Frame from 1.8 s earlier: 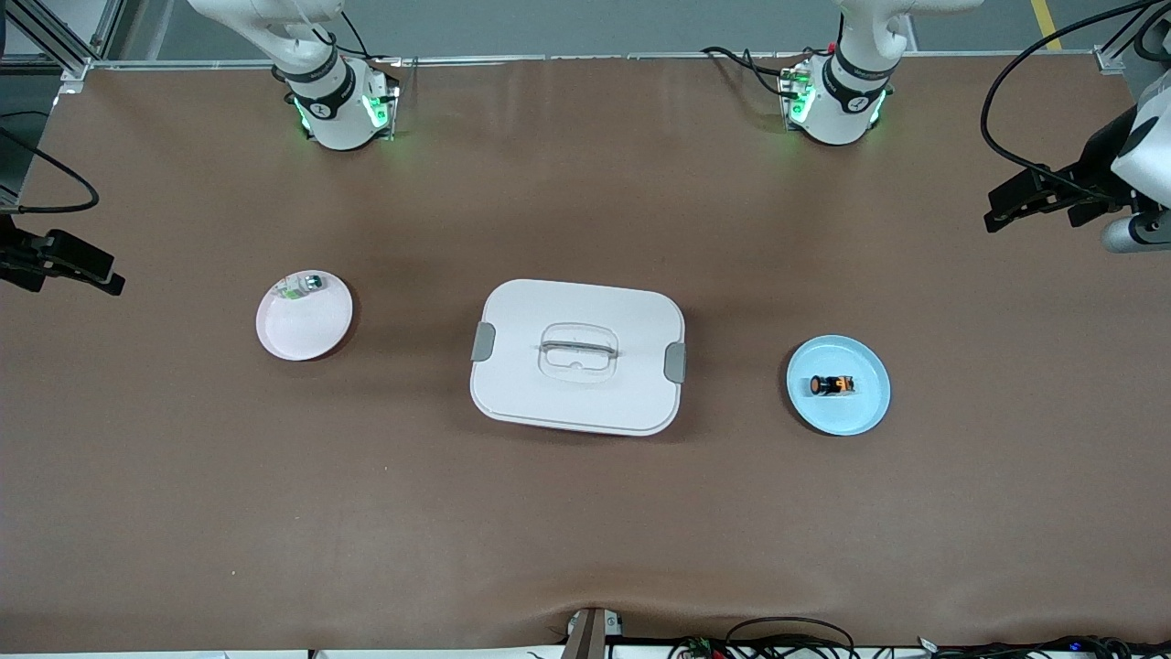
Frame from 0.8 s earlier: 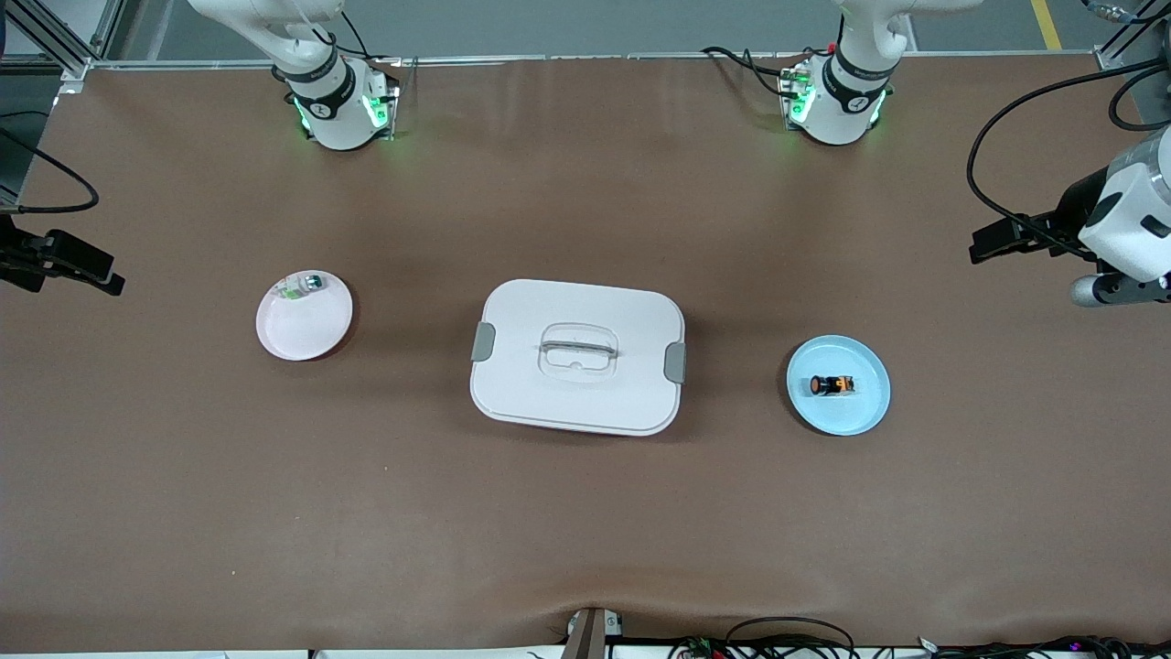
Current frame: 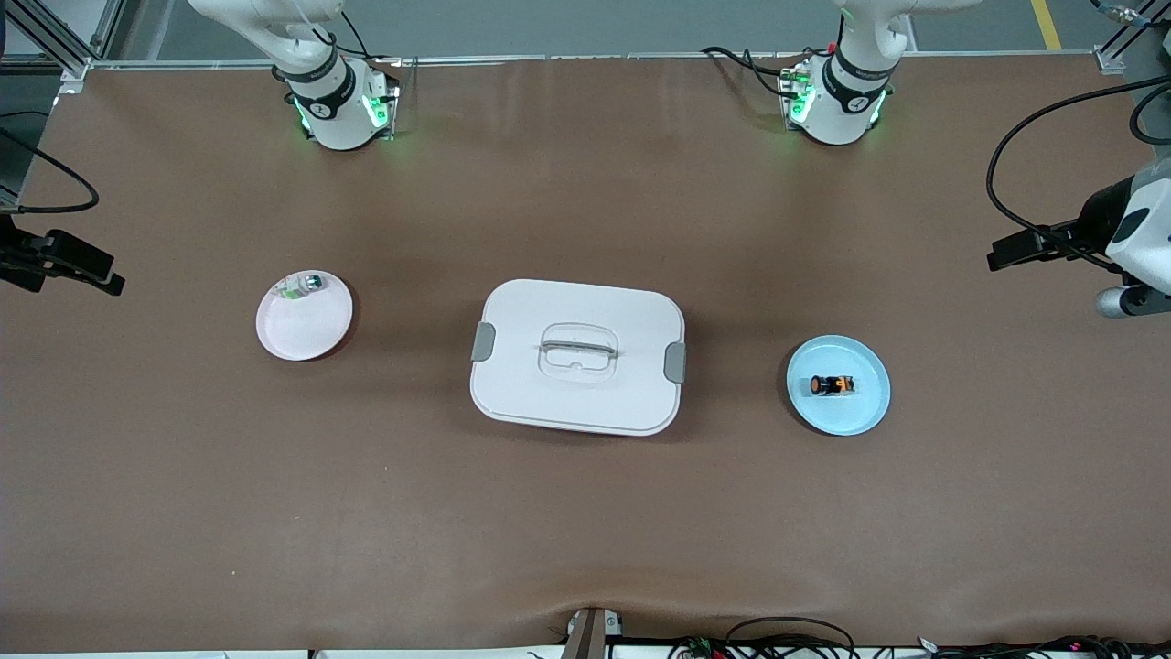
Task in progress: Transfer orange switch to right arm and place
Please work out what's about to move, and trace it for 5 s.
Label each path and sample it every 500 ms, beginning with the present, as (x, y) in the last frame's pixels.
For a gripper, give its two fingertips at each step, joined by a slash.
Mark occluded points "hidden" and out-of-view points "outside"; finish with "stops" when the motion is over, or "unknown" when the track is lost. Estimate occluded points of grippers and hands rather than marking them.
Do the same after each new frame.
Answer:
robot's left gripper: (993, 263)/(1064, 253) (967, 300)/(1037, 293) (948, 297)/(1019, 293) (952, 297)/(1022, 300) (950, 305)/(1018, 311) (892, 333)/(954, 342) (848, 357)/(902, 365) (831, 367)/(880, 368) (823, 380)/(871, 382) (816, 387)/(863, 389) (810, 386)/(855, 390)

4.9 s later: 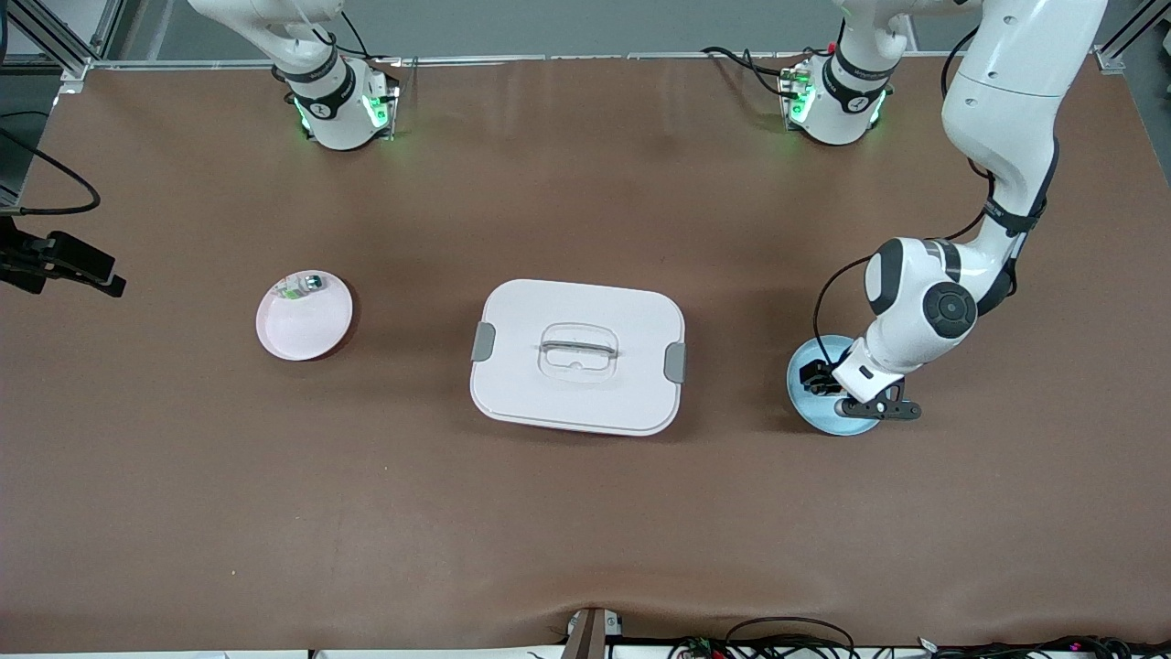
orange and black switch: (832, 384) (832, 384) (832, 379) (795, 352) (713, 316) (632, 286) (559, 259) (488, 232) stops
robot's left gripper: (809, 386)/(856, 389) (816, 387)/(851, 391) (822, 389)/(860, 393) (787, 357)/(828, 356) (713, 333)/(748, 318) (577, 274)/(610, 248) (493, 252)/(517, 218) (473, 263)/(491, 225) stops
robot's right gripper: (44, 286)/(119, 289) (44, 286)/(119, 289) (44, 287)/(119, 290) (48, 287)/(123, 290) (69, 290)/(144, 290) (164, 274)/(237, 268) (293, 235)/(364, 230) (330, 198)/(388, 186) (361, 190)/(404, 184) (432, 197)/(478, 185) (444, 208)/(489, 197)

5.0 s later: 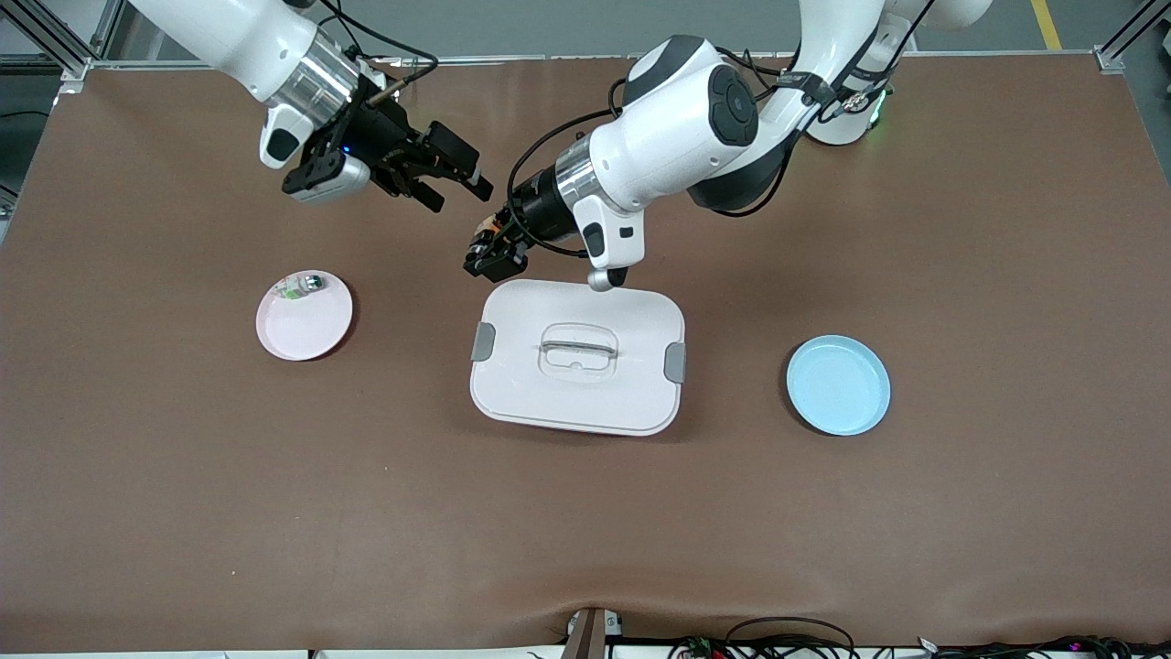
orange and black switch: (487, 231) (487, 231) (486, 230) (483, 229) (483, 229) (483, 229) (483, 230) (463, 241) (409, 257) (342, 269) (300, 281)
robot's left gripper: (469, 268)/(487, 229) (467, 267)/(485, 228) (465, 264)/(481, 225) (464, 266)/(480, 226) (463, 265)/(480, 226) (463, 265)/(480, 226) (463, 266)/(480, 227) (476, 286)/(497, 234) (561, 358)/(591, 313) (716, 376)/(749, 330) (800, 366)/(839, 321)
robot's right gripper: (443, 206)/(489, 196) (453, 232)/(497, 225) (458, 234)/(503, 226) (459, 234)/(504, 227) (476, 241)/(508, 235) (484, 242)/(505, 238) (484, 242)/(505, 238) (473, 242)/(494, 239) (396, 253)/(421, 243) (312, 271)/(338, 255) (269, 284)/(289, 264)

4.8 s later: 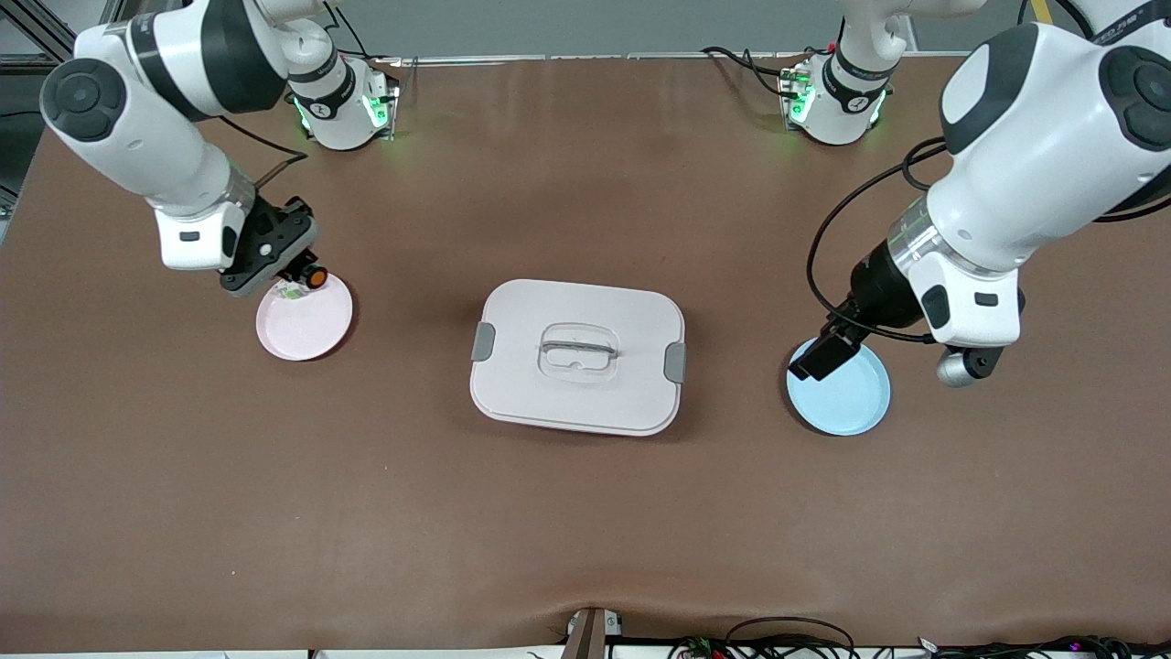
orange and black switch: (309, 276) (280, 292) (265, 302) (267, 306) (269, 322) (284, 330) (294, 333) (299, 329) stops
robot's left gripper: (796, 372)/(831, 324) (802, 342)/(852, 305) (867, 328)/(923, 301) (875, 316)/(935, 289) (930, 284)/(997, 260) (962, 264)/(1039, 257) (1018, 262)/(1101, 264) (1010, 253)/(1095, 256) (1014, 240)/(1100, 243) stops
robot's right gripper: (287, 277)/(309, 258) (255, 302)/(273, 281) (240, 315)/(256, 294) (247, 319)/(259, 298) (252, 336)/(263, 315) (267, 345)/(277, 326) (277, 346)/(286, 326) (284, 340)/(292, 321) (290, 334)/(298, 315) (288, 341)/(301, 308) (266, 349)/(284, 305)

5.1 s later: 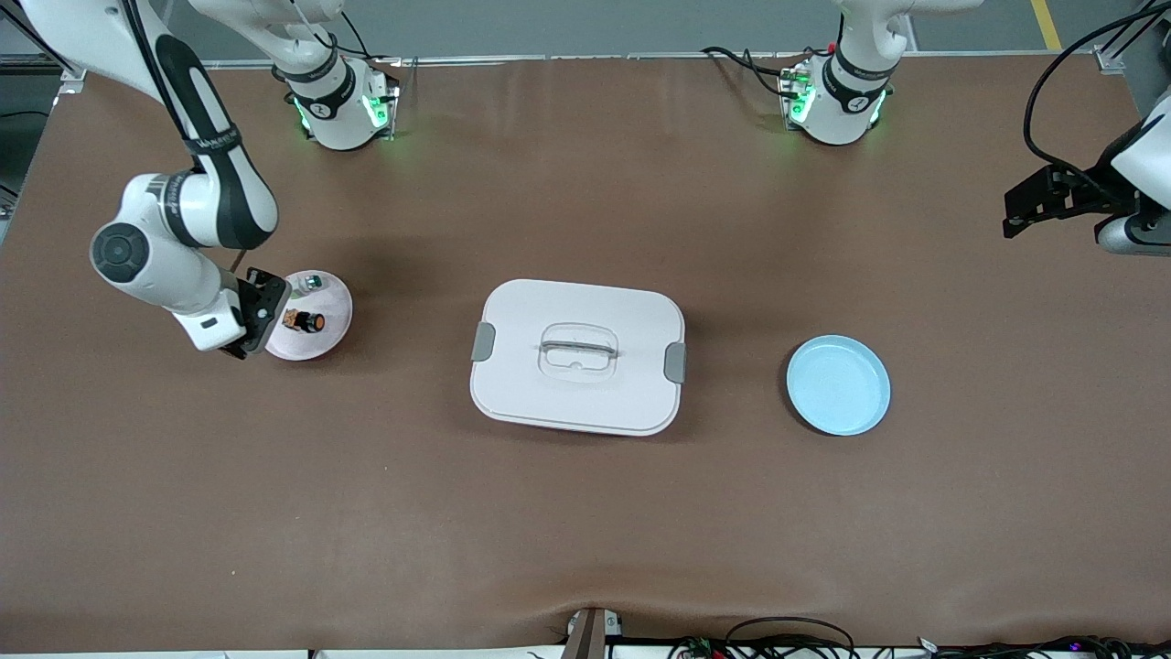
robot's left gripper: (1009, 231)/(1094, 236) (1009, 231)/(1093, 236) (1008, 231)/(1093, 236) (1009, 232)/(1094, 236) (1009, 232)/(1094, 237) (1009, 232)/(1094, 237) (987, 229)/(1069, 237) stops
robot's right gripper: (255, 344)/(278, 301) (227, 321)/(275, 298) (200, 319)/(256, 312) (136, 303)/(204, 294) (117, 296)/(188, 291) (106, 294)/(180, 294) (90, 293)/(162, 295) (83, 278)/(154, 280) (62, 252)/(136, 254) (41, 250)/(114, 255) (28, 249)/(102, 254)

